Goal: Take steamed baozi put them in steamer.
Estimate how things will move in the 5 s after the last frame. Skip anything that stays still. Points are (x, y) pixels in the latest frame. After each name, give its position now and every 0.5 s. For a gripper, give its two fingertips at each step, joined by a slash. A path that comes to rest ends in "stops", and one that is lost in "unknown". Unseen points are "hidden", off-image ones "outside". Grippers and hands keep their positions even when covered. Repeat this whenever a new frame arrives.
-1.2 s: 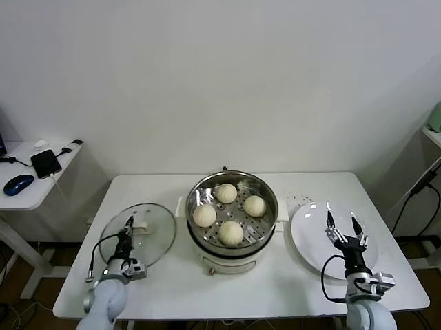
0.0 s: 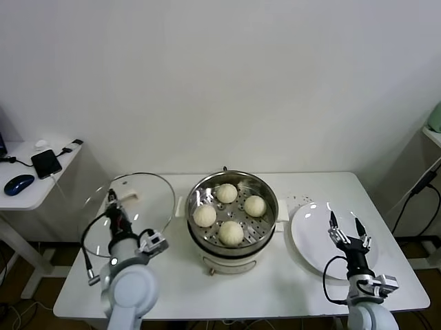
glass lid with white handle: (127, 214) (178, 203) (228, 199) (234, 203) (232, 206) (232, 210) stops
robot's left gripper: (105, 190)/(106, 192) (157, 176)/(158, 178) (210, 170)/(211, 172) (223, 174)/(223, 176) (223, 177)/(224, 179) (225, 181)/(225, 183) (225, 183)/(225, 185) (224, 183)/(224, 185) (229, 179)/(231, 192) (221, 175)/(227, 196) (181, 179)/(195, 198)
robot's right gripper: (360, 219)/(335, 212) (361, 222)/(336, 215) (359, 223)/(334, 215) (358, 222)/(334, 214) (358, 222)/(334, 214) (359, 223)/(335, 215) (358, 224)/(334, 216) (358, 224)/(334, 216) (358, 224)/(333, 216) (357, 225)/(333, 217) (339, 231)/(314, 227)

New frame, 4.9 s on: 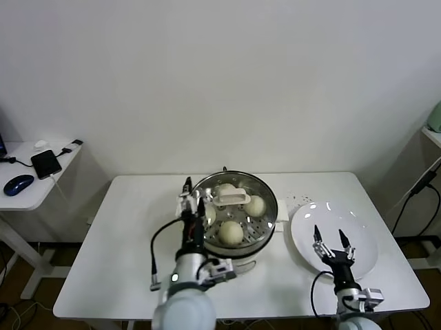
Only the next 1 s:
robot's left gripper: (191, 177)/(202, 197) (153, 191)/(181, 205) (142, 233)/(173, 238)
robot's right gripper: (345, 230)/(320, 224) (327, 240)/(301, 239) (325, 250)/(298, 250)

